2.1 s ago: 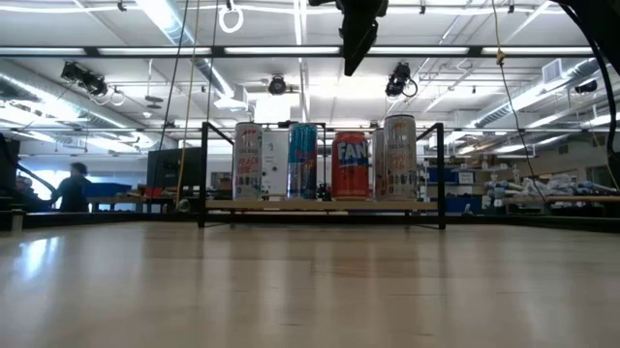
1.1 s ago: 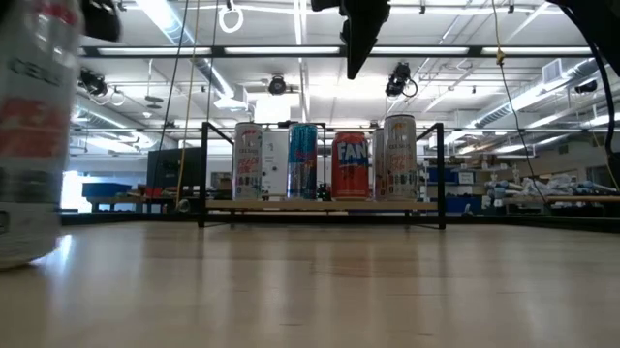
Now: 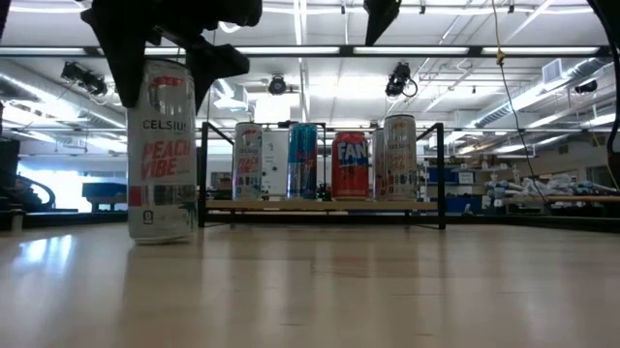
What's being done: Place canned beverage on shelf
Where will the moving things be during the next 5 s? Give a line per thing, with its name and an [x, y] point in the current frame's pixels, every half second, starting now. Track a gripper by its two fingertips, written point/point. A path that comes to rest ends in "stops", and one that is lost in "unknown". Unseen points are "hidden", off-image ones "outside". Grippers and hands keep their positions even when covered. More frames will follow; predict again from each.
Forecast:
white Celsius Peach Vibe can: [162, 152] [181, 157] [197, 160] [220, 143] [244, 123] [249, 140] [248, 155] [250, 155] [253, 155] stops
robot's left gripper: [181, 123]/[129, 105] [204, 130]/[155, 117] [211, 141]/[173, 129] [243, 119]/[211, 112] [249, 105]/[222, 100] [254, 131]/[229, 127] [254, 139]/[232, 136] [255, 139]/[234, 137] [262, 138]/[238, 136] [261, 140]/[236, 137] [270, 124]/[247, 124]

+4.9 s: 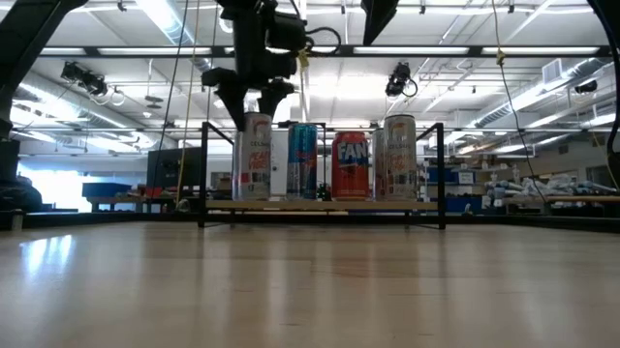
robot's left gripper: [267, 131]/[243, 130] [271, 97]/[252, 97] [261, 69]/[257, 62] [256, 51]/[256, 37] [248, 38]/[250, 22] [247, 35]/[248, 19] [226, 15]/outside [170, 56]/[166, 37] [162, 70]/[160, 53] [159, 79]/[157, 63] [162, 77]/[160, 61]
robot's right gripper: [374, 29]/[367, 47] [372, 30]/[366, 47] [341, 35]/[341, 47] [318, 44]/[323, 57] [294, 84]/[299, 87] [269, 87]/[278, 91] [265, 95]/[277, 102] [260, 84]/[271, 93] [258, 82]/[269, 92] [258, 95]/[271, 103] [254, 115]/[270, 120]

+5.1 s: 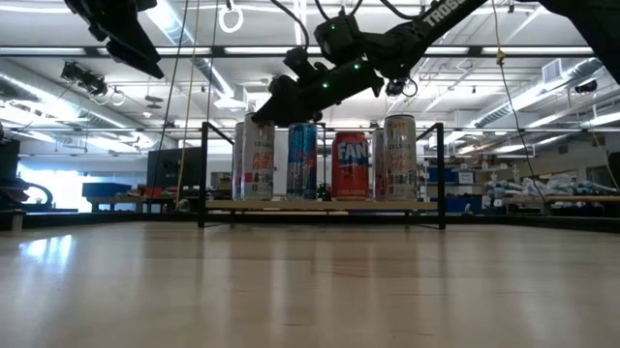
robot's right gripper: [254, 119]/[270, 125] [254, 119]/[268, 124] [254, 116]/[268, 121] [252, 113]/[266, 120] [251, 116]/[265, 123] [250, 115]/[265, 122] [250, 115]/[266, 122] [254, 99]/[272, 109] [252, 100]/[263, 108] [254, 99]/[255, 99] [249, 118]/[249, 118]

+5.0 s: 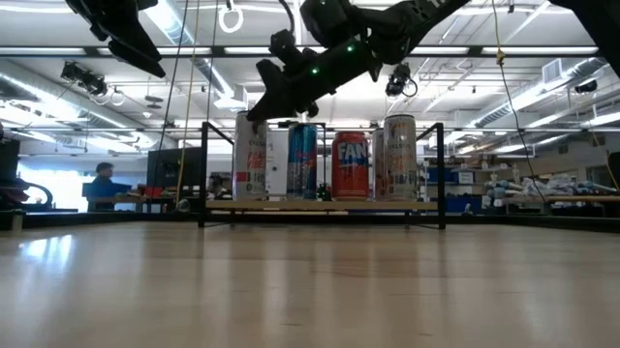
robot's left gripper: [166, 74]/[162, 59] [166, 74]/[163, 59] [167, 74]/[163, 58] [167, 74]/[163, 59] [164, 75]/[159, 61] [153, 57]/[149, 39] [152, 51]/[149, 31] [171, 85]/[171, 68] [175, 106]/[175, 93] [175, 132]/[175, 124] [176, 137]/[176, 131]
robot's right gripper: [249, 118]/[249, 118] [259, 123]/[259, 123] [255, 122]/[255, 122] [240, 109]/[240, 109] [275, 116]/[275, 116] [299, 57]/[299, 57] [352, 17]/[352, 17] [402, 27]/[402, 27] [422, 74]/[422, 74] [435, 104]/[434, 104] [444, 126]/[444, 126]

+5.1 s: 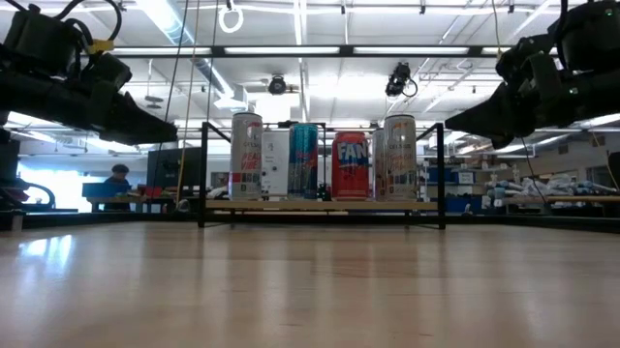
robot's left gripper: [176, 137]/[176, 131] [175, 141]/[175, 134] [177, 134]/[178, 123] [178, 131]/[179, 120] [178, 131]/[179, 120] [178, 131]/[179, 120] [180, 127]/[174, 114] [174, 115]/[154, 98] [168, 75]/[144, 51] stops
robot's right gripper: [445, 126]/[444, 126] [450, 146]/[450, 146] [450, 146]/[450, 146] [450, 146]/[450, 146] [454, 154]/[454, 154] [454, 153]/[453, 153] [455, 95]/[455, 95] [465, 62]/[464, 63] [474, 44]/[473, 45] [485, 26]/[485, 27] [485, 26]/[485, 27]

